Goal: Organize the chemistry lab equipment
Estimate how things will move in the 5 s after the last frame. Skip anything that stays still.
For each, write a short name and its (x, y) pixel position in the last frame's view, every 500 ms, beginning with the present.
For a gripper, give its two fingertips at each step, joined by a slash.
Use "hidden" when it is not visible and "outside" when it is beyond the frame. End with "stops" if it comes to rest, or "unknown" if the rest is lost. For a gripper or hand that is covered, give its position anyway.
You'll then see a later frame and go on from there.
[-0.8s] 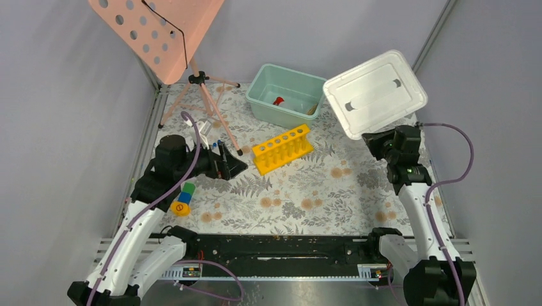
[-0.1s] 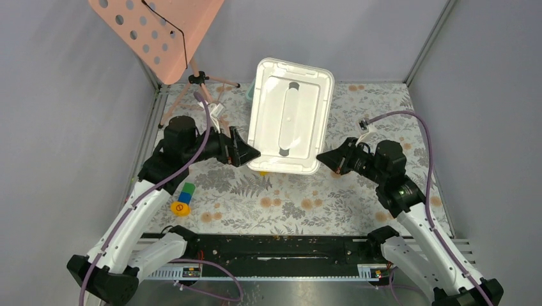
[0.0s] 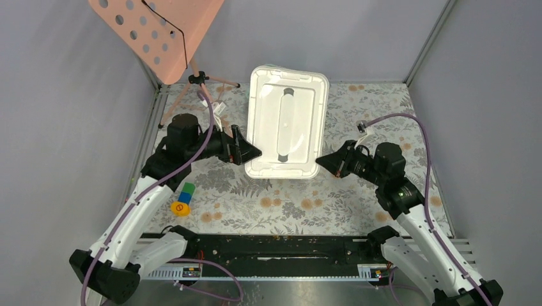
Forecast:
white plastic bin lid: (286, 123) (280, 139) (276, 139) (272, 134) (269, 132) (268, 135) (299, 113) (316, 80) (305, 75) (289, 77) (282, 78)
robot's left gripper: (245, 146)/(261, 151) (259, 146)/(261, 146) (257, 144)/(259, 143) (252, 135)/(254, 133) (250, 134)/(252, 132) (246, 138)/(252, 133) (229, 139)/(247, 140) (226, 151)/(246, 158) (215, 155)/(236, 162) (206, 154)/(229, 160) (204, 154)/(228, 159)
robot's right gripper: (317, 159)/(317, 159) (313, 165)/(317, 164) (314, 152)/(324, 143) (286, 194)/(290, 170) (273, 171)/(276, 160) (278, 164)/(280, 161) (307, 143)/(310, 140) (325, 113)/(329, 111) (323, 82)/(327, 82) (312, 67)/(313, 69) (308, 73)/(308, 75)

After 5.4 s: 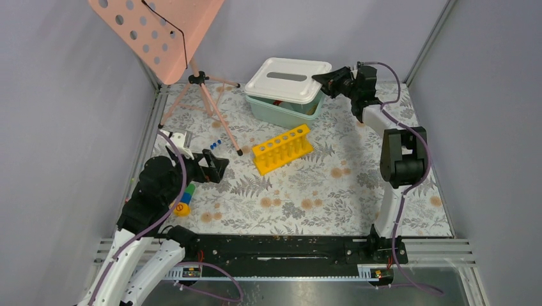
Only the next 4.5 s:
white plastic bin lid: (288, 79) (286, 84) (288, 87) (290, 90) stops
robot's left gripper: (203, 155)/(228, 159) (203, 155)/(227, 159) (203, 155)/(227, 159) (202, 155)/(227, 158) (202, 155)/(226, 159) (202, 156)/(226, 158) (201, 156)/(226, 158) (201, 156)/(226, 159) (205, 156)/(229, 160) (211, 142)/(235, 146)
robot's right gripper: (312, 77)/(313, 80) (314, 81)/(314, 83) (320, 84)/(320, 93) (333, 88)/(334, 99) (330, 89)/(333, 97) (309, 87)/(314, 92) (313, 96)/(319, 101) (311, 96)/(318, 101) (324, 114)/(343, 118) (342, 156)/(363, 156)

